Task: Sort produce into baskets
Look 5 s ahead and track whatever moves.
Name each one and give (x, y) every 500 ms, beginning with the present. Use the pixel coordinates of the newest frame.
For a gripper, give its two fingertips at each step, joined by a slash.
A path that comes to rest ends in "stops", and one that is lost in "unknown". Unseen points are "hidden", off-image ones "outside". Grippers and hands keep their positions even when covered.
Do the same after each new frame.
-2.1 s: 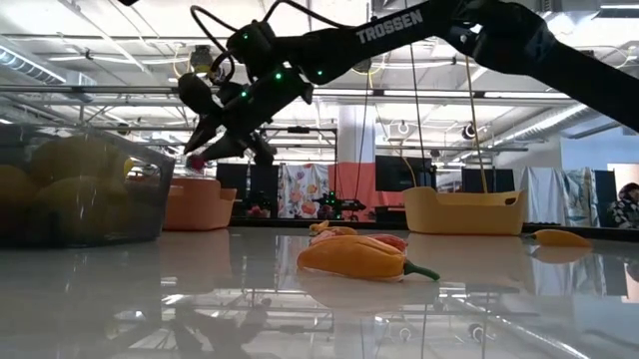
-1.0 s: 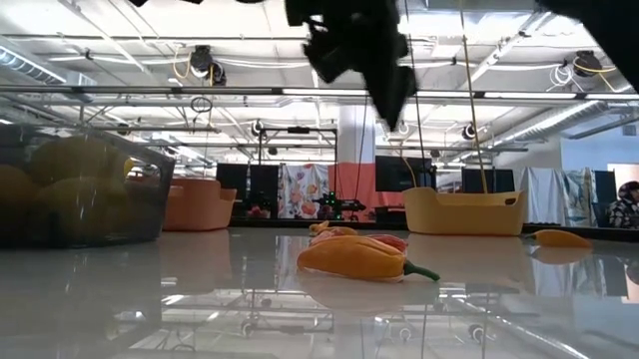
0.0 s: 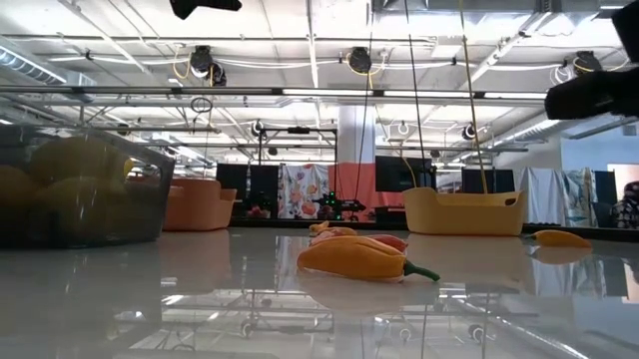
small red fruit: hidden hidden hidden hidden (578, 195) (423, 139) (241, 101) (201, 129) hidden hidden hidden
robot's left gripper: (240, 7)/outside (254, 27)/(255, 3) (255, 26)/(255, 2) (254, 26)/outside (249, 31)/(248, 7) outside outside (195, 7)/outside (191, 12)/outside (202, 23)/outside (283, 85)/(288, 62)
robot's right gripper: outside outside outside outside outside (332, 121)/(331, 121) (234, 96)/(237, 98) (189, 137)/(197, 140) (215, 118)/(229, 125) (336, 98)/(342, 105) (419, 86)/(418, 95)

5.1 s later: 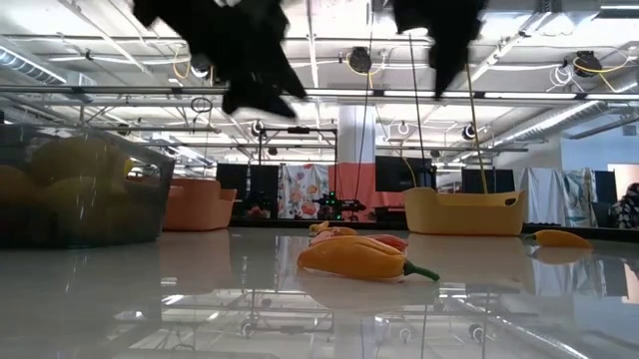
small red pepper: (326, 236) (326, 236) (326, 236) (326, 236) (373, 159) (413, 123) (428, 163) hidden hidden hidden hidden
robot's left gripper: (295, 112)/(303, 93) (322, 195)/(345, 179) (325, 236)/(351, 226) (328, 243)/(340, 240) (385, 160)/(388, 158) (419, 93)/(421, 91) (436, 163)/(439, 161) (428, 170)/(439, 164) (385, 111)/(392, 102) (342, 11)/outside (341, 24)/(344, 10)
robot's right gripper: (435, 92)/(435, 102) (511, 114)/(512, 127) (506, 112)/(506, 126) (505, 111)/(506, 125) (516, 105)/(516, 121) (511, 97)/(515, 112) (500, 95)/(506, 110) (500, 95)/(504, 109) (547, 100)/(548, 117) outside outside

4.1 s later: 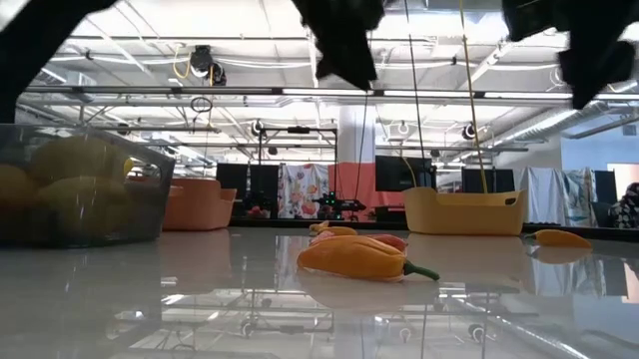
red pepper: hidden hidden hidden hidden hidden (618, 197) (487, 162) (450, 179) hidden hidden hidden
robot's left gripper: (370, 91)/(376, 82) outside (340, 27)/(344, 14) (343, 25)/(347, 10) (347, 21)/(351, 6) (347, 20)/(351, 5) (339, 2)/outside (334, 7)/outside (332, 10)/outside (288, 40)/(288, 29) (231, 3)/outside
robot's right gripper: (576, 90)/(577, 111) outside outside outside outside outside (466, 151)/(468, 152) (444, 175)/(446, 175) (447, 187)/(457, 188) (424, 117)/(432, 127) (387, 23)/(385, 57)

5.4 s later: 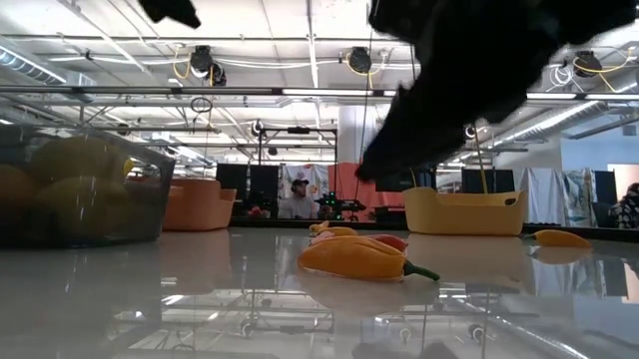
red pepper: (377, 244) (373, 230) (368, 215) (363, 200) (414, 142) hidden hidden hidden hidden hidden hidden
robot's left gripper: (201, 24)/(196, 11) (187, 56)/(179, 42) (196, 50)/(188, 34) (204, 42)/(197, 25) (207, 39)/(200, 22) (232, 22)/(233, 4) (245, 19)/outside (245, 21)/(249, 4) (243, 24)/(246, 9) (244, 22)/(248, 7) (246, 20)/(250, 4)
robot's right gripper: (365, 151)/(357, 170) (345, 207)/(347, 214) (371, 257)/(372, 257) (359, 211)/(360, 212) (384, 111)/(386, 113) (467, 144)/(470, 144) (470, 158)/(480, 155) (514, 158)/(527, 162) (614, 145)/(619, 147) outside outside

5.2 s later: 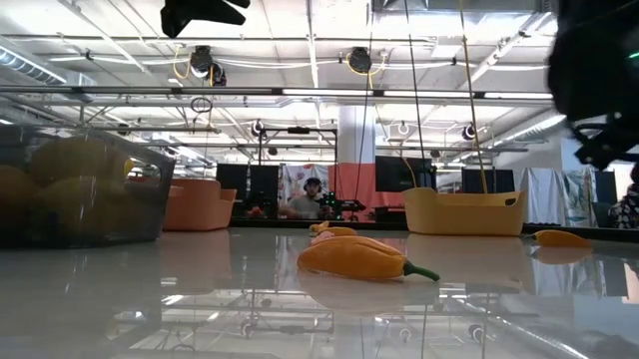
orange pepper: hidden hidden hidden hidden (519, 148) (453, 154) hidden hidden hidden hidden hidden
orange pepper: (339, 233) (339, 233) (339, 233) (339, 233) (339, 233) (339, 233) (339, 233) (339, 233) (345, 232) (353, 230) (362, 228)
robot's left gripper: (245, 21)/(249, 4) (247, 24)/(251, 8) (249, 26)/(253, 9) (249, 25)/(253, 9) (249, 26)/(253, 9) (248, 23)/(252, 4) (246, 24)/(251, 5) (250, 64)/(253, 48) (248, 67)/(251, 50) (247, 65)/(251, 46) (244, 62)/(248, 43)
robot's right gripper: outside outside outside outside (483, 133)/(484, 133) (436, 161)/(439, 161) (431, 165)/(442, 165) (360, 143)/(366, 147) (333, 196)/(335, 199) (324, 241)/(325, 239) (338, 241)/(338, 241)

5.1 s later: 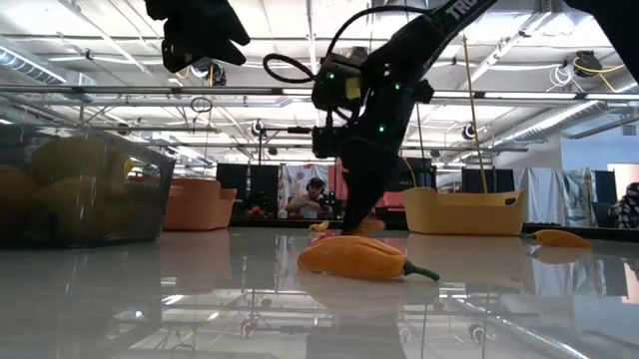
orange pepper: (363, 227) (391, 216) (419, 205) (446, 193) hidden hidden hidden hidden hidden hidden hidden
orange pepper with green stem: (359, 258) (359, 258) (359, 258) (359, 258) (359, 258) (359, 258) (359, 258) (359, 258) (359, 264) (390, 232) (381, 92)
robot's left gripper: (244, 62)/(248, 43) (245, 61)/(249, 42) (247, 56)/(251, 35) (245, 55)/(250, 34) (242, 55)/(247, 34) (223, 69)/(221, 51) (206, 74)/(195, 59) (200, 68)/(187, 50) (200, 69)/(186, 51) (201, 68)/(187, 50) (208, 68)/(198, 51)
robot's right gripper: (342, 234)/(342, 234) (358, 160)/(358, 160) (414, 174)/(414, 174) (432, 184)/(436, 183) (422, 176)/(434, 178) (367, 104)/(379, 119) outside/(348, 57) (336, 186)/(362, 202) (351, 252)/(375, 256) (406, 283)/(408, 282) (386, 88)/(387, 89)

